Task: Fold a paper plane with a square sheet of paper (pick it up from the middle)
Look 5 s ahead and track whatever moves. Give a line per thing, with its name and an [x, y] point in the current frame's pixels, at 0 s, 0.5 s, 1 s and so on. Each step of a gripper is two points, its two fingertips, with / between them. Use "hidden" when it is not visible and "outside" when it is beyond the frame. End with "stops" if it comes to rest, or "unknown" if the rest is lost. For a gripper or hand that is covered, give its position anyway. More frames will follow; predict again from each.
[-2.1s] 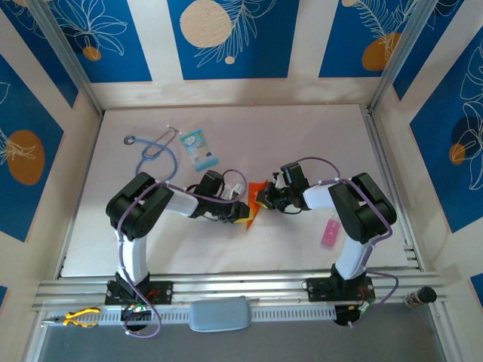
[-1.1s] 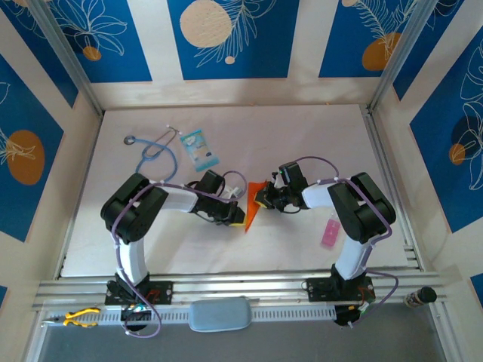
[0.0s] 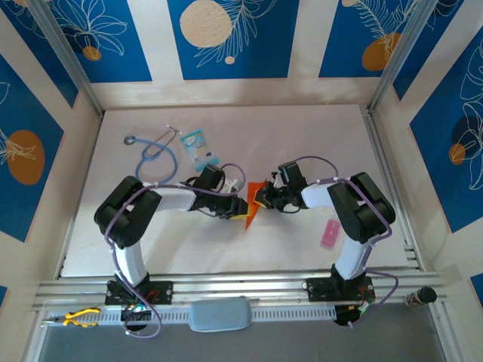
robot's left gripper: [246, 216]/[250, 214] [249, 219]/[250, 219] [248, 222]/[248, 222] [247, 224]/[248, 224] [247, 226]/[247, 226] [246, 226]/[247, 226] [246, 228]/[246, 228] [240, 230]/[245, 229] [254, 210]/[255, 209] [257, 214]/[258, 214] [252, 224]/[252, 224]

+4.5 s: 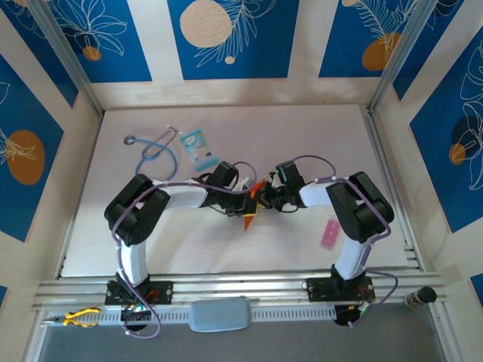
orange folded paper: [253, 201] [253, 201] [253, 201] [253, 201] [253, 201] [253, 201] [252, 201] [252, 201] [251, 206] [250, 213] [249, 214]
robot's left gripper: [257, 214]/[258, 214] [251, 224]/[252, 224] [246, 229]/[247, 229] [241, 235]/[242, 235] [254, 221]/[255, 221] [247, 235]/[248, 235] [246, 229]/[247, 229] [256, 211]/[257, 211] [251, 215]/[252, 215] [246, 228]/[246, 228] [245, 229]/[246, 229]
robot's right gripper: [254, 201]/[254, 201] [254, 201]/[254, 201] [254, 201]/[254, 201] [253, 201]/[254, 201] [253, 201]/[254, 201] [253, 201]/[254, 201] [253, 201]/[254, 201] [253, 201]/[254, 201] [253, 201]/[254, 201] [260, 198]/[262, 199] [251, 213]/[252, 213]

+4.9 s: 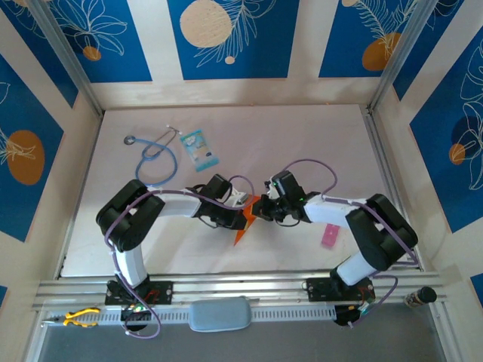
robot's left gripper: [246, 229]/[246, 229] [245, 229]/[245, 229] [245, 228]/[245, 229] [245, 228]/[245, 228] [244, 229]/[244, 229] [244, 228]/[244, 228] [248, 220]/[249, 220] [253, 217]/[254, 217] [244, 225]/[247, 225] [233, 237]/[234, 237] [224, 225]/[225, 225]
robot's right gripper: [253, 212]/[254, 212] [254, 211]/[254, 212] [260, 203]/[261, 204] [269, 195]/[269, 196] [271, 186]/[272, 187] [259, 203]/[259, 203] stops

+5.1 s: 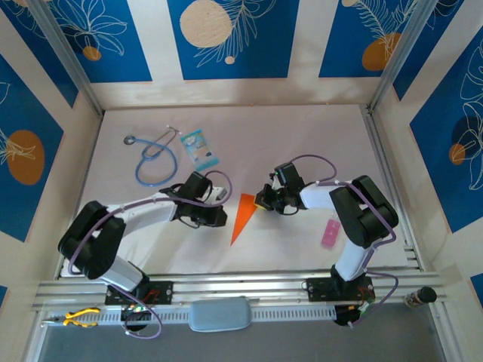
robot's left gripper: [224, 222]/[225, 222] [238, 209]/[240, 208] [243, 216]/[243, 216] [242, 216]/[243, 216] [243, 215]/[243, 215] [242, 215]/[243, 215] [247, 208]/[249, 207] [250, 223]/[252, 223] [234, 241]/[237, 241] [228, 233]/[230, 233] [230, 215]/[233, 214]
robot's right gripper: [257, 202]/[257, 202] [256, 202]/[256, 202] [256, 202]/[256, 202] [252, 202]/[252, 202] [262, 194]/[263, 194] [256, 196]/[256, 196] [257, 199]/[257, 199] [257, 199]/[257, 199] [257, 199]/[257, 199] [255, 199]/[255, 199] [258, 199]/[259, 200]

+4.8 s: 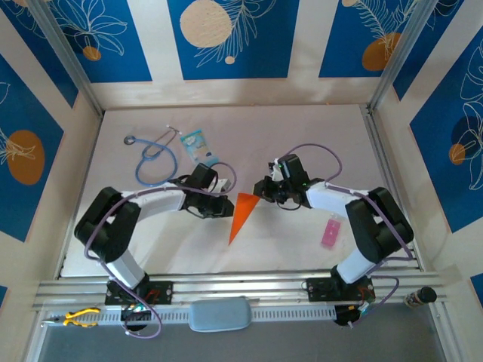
robot's left gripper: [230, 215]/[233, 214] [230, 217]/[233, 217] [230, 220]/[235, 220] [233, 222]/[238, 222] [231, 225]/[235, 224] [233, 223]/[236, 223] [234, 224]/[236, 224] [236, 224]/[240, 224] [238, 224]/[242, 223] [240, 223]/[243, 222] [244, 223]/[246, 222]
robot's right gripper: [254, 192]/[256, 193] [256, 205]/[258, 205] [256, 209]/[257, 210] [253, 213]/[255, 214] stops

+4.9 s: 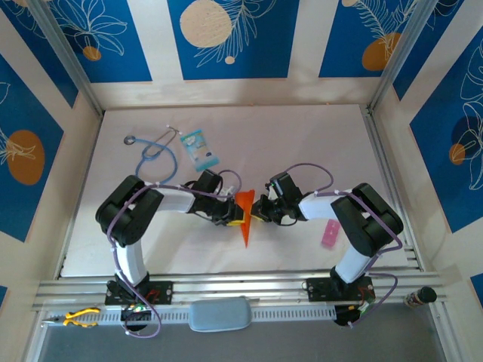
orange folded paper: [244, 212] [240, 207] [237, 204] [234, 206] [233, 208] stops
robot's left gripper: [243, 223]/[245, 221] [242, 222]/[243, 221] [234, 214]/[235, 214] [233, 215]/[234, 215] [230, 216]/[232, 216] [228, 215]/[233, 216] [227, 211]/[234, 212] [227, 211]/[235, 212] [227, 209]/[237, 211] [225, 210]/[235, 212] [227, 214]/[237, 216]
robot's right gripper: [251, 214]/[252, 214] [251, 213]/[253, 214] [246, 205]/[253, 209] [234, 198]/[241, 202] [244, 209]/[245, 210] stops

